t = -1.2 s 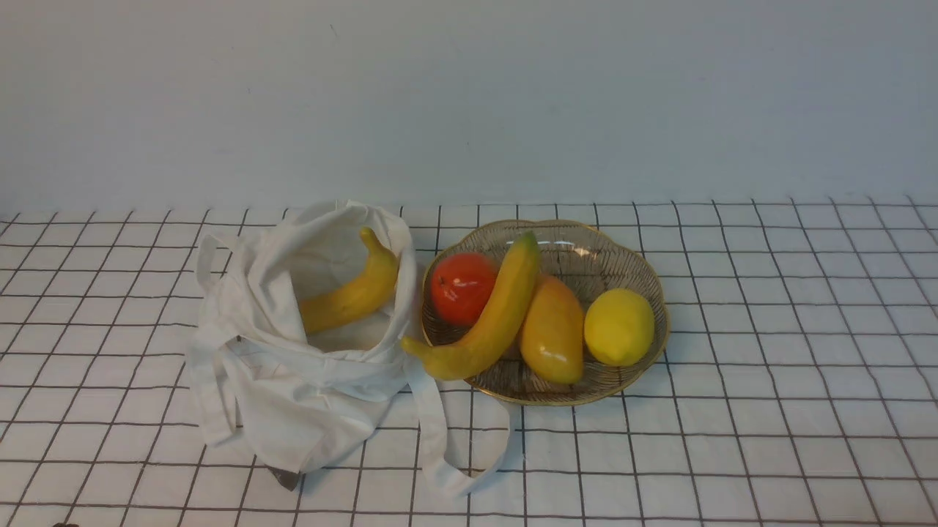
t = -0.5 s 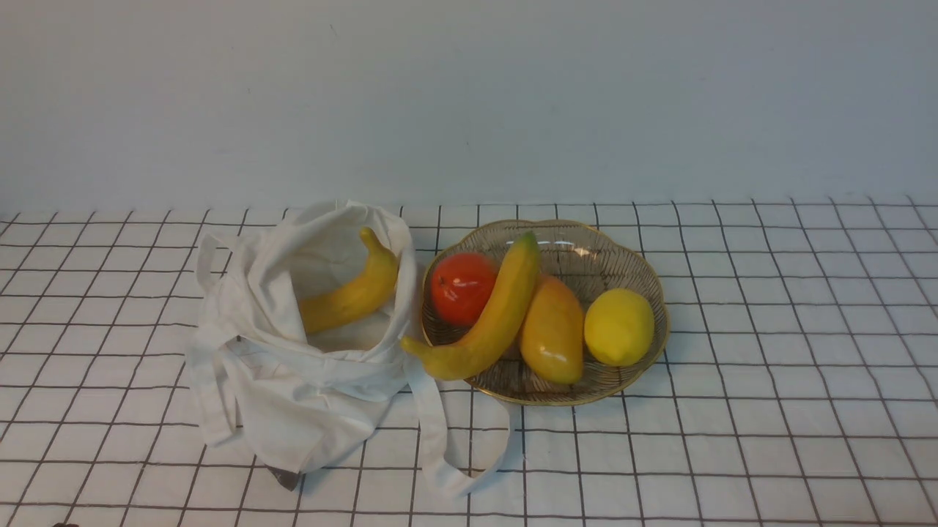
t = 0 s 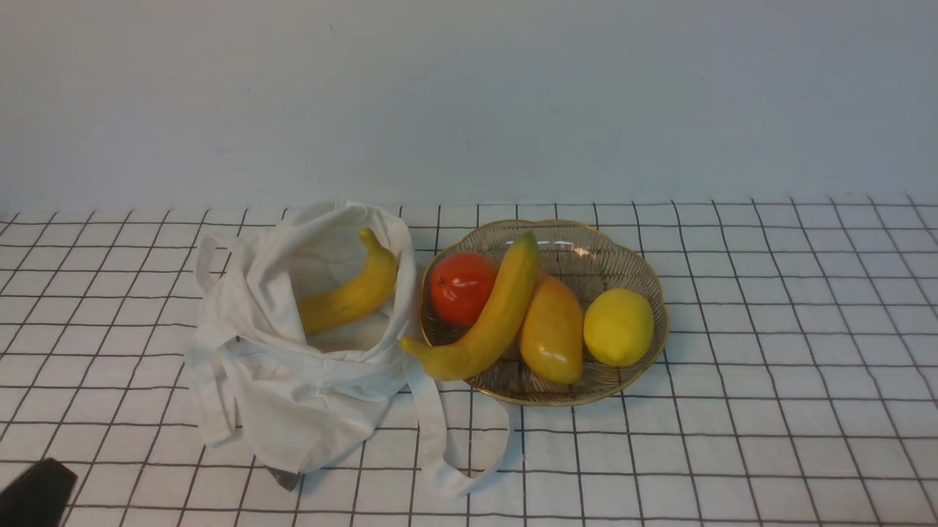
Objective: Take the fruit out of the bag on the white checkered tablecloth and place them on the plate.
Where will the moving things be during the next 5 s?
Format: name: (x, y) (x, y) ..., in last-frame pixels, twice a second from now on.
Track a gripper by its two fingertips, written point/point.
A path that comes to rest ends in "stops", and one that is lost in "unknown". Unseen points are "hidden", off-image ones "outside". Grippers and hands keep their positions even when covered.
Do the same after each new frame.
yellow banana: (346, 296) (346, 296) (346, 296) (346, 296) (341, 285) (314, 230) (365, 185) (468, 146) (588, 151) (605, 195) (574, 229)
white cloth bag: (308, 340) (308, 340) (308, 340) (308, 340) (303, 336) (277, 315) (262, 319) (254, 337) (249, 348) stops
robot's left gripper: (65, 479)/(65, 479) outside (236, 258)/(236, 258) (350, 203)/(379, 208) (357, 233)/(402, 233) (358, 203)/(368, 204) (272, 118)/(281, 113) (384, 67)/(388, 57) (596, 45)/(604, 36) (624, 123)/(633, 119) (626, 166)/(635, 169)

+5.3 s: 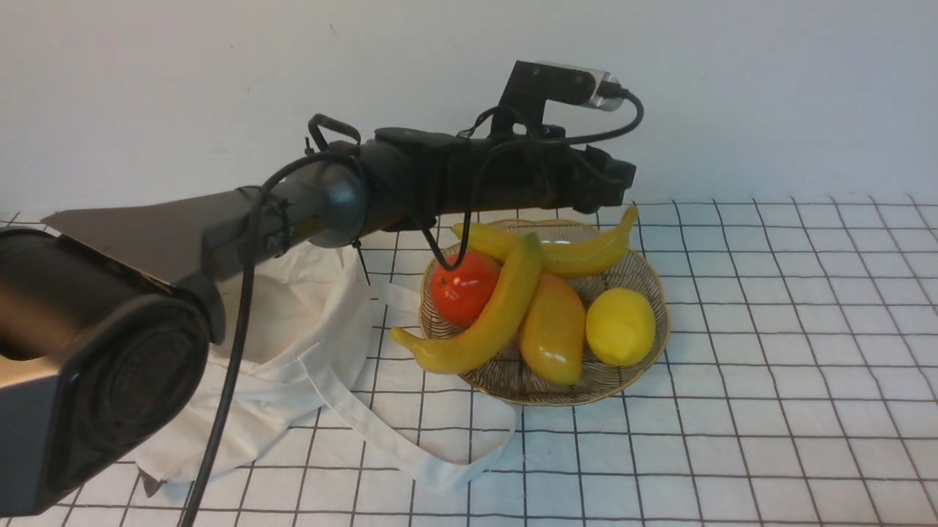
yellow banana: (555, 249) (548, 255) (541, 261) stops
robot's left gripper: (604, 167)/(631, 175) (564, 148)/(600, 162) outside (99, 47)/(99, 47) outside outside outside outside outside stops

